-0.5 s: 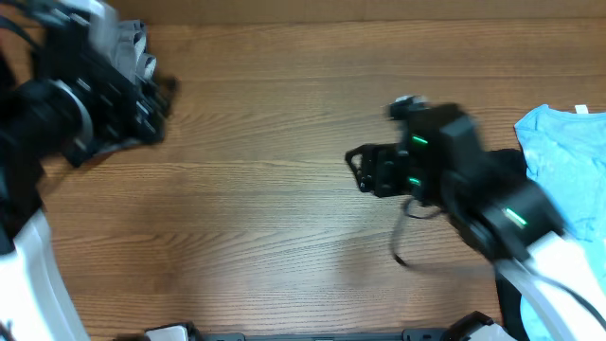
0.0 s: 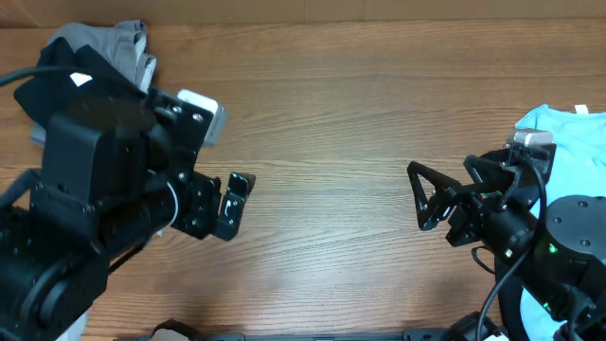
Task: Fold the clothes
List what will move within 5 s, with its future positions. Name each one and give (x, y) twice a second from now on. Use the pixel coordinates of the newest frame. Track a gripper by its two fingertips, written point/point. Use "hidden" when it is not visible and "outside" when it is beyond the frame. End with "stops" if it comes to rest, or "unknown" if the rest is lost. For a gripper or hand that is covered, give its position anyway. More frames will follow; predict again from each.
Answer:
robot's left gripper: (182, 152)/(249, 177) (191, 150)/(256, 170) (193, 149)/(258, 168) (192, 149)/(257, 168) (192, 149)/(257, 168) (192, 149)/(257, 168) (176, 142)/(243, 157) (97, 119)/(168, 116) (122, 179)/(185, 179) (140, 191)/(196, 191) (156, 201)/(206, 199)
robot's right gripper: (410, 167)/(464, 160) (410, 178)/(465, 173) (469, 148)/(529, 154) (463, 190)/(513, 202) (447, 189)/(493, 194) stops

